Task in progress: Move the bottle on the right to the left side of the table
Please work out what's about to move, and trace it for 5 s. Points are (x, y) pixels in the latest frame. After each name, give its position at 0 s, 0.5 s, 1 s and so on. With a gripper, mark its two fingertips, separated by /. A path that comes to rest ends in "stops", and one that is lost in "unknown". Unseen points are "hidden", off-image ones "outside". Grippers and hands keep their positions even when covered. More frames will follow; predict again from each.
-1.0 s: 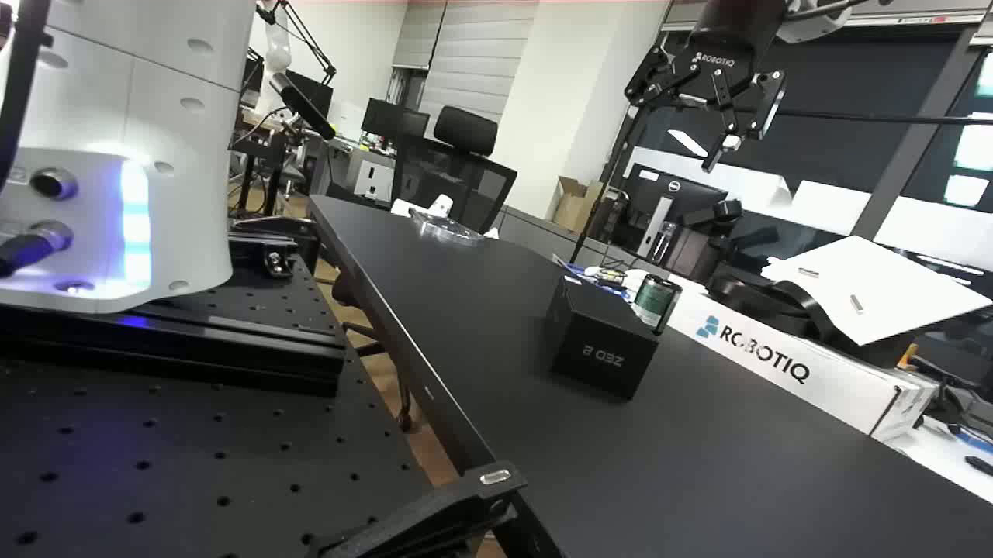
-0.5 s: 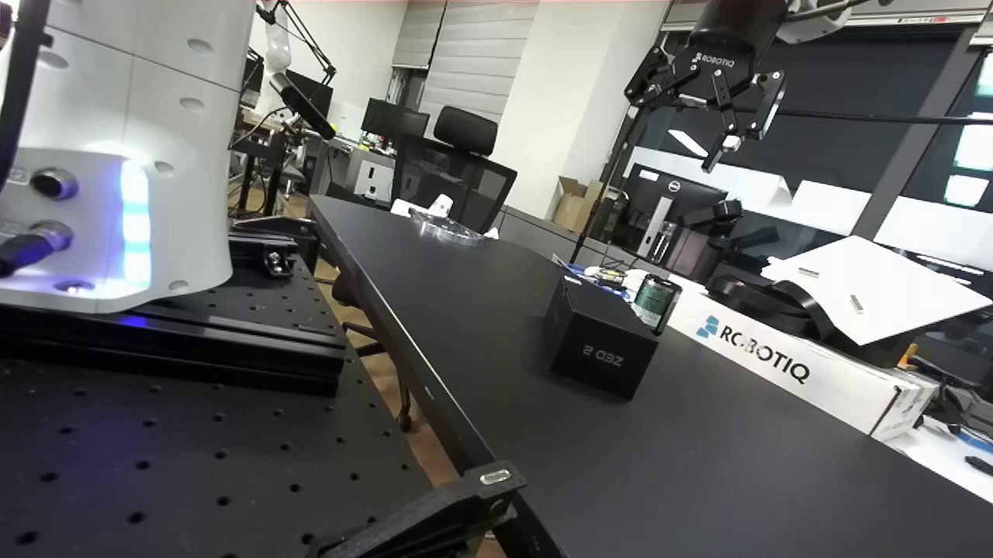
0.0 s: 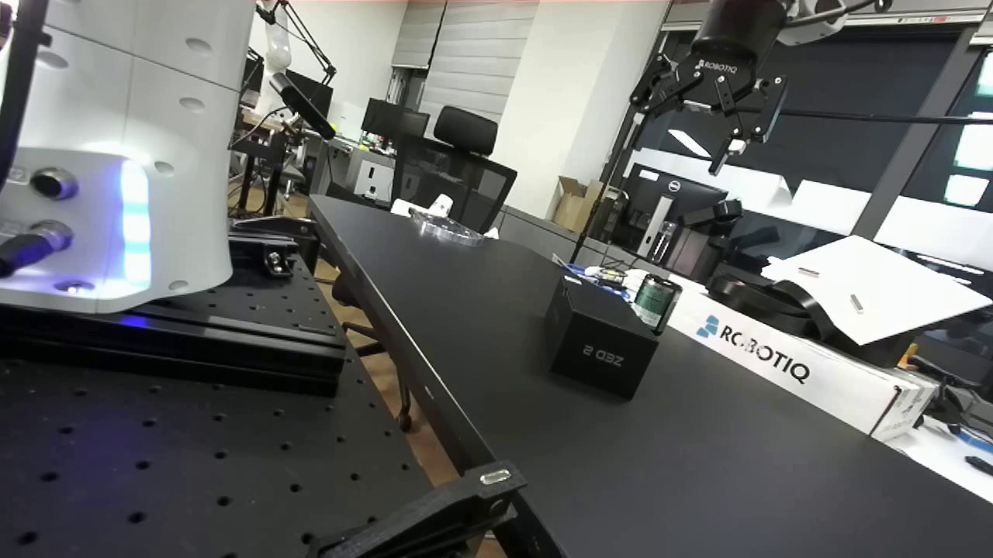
dark bottle with green label: (652, 310) (652, 310) (652, 310) (652, 310) (652, 310) (652, 310) (639, 293) (618, 251) (551, 230) (485, 219) (451, 223)
black two-finger robot gripper: (630, 149)/(714, 174) (663, 185)/(730, 211) (659, 218)/(721, 243) (651, 250)/(710, 273) (642, 265)/(698, 288) (638, 280)/(683, 300) (626, 270)/(665, 285) (605, 228)/(642, 240) (540, 209)/(574, 219) (474, 199)/(506, 209) (442, 202)/(473, 213)

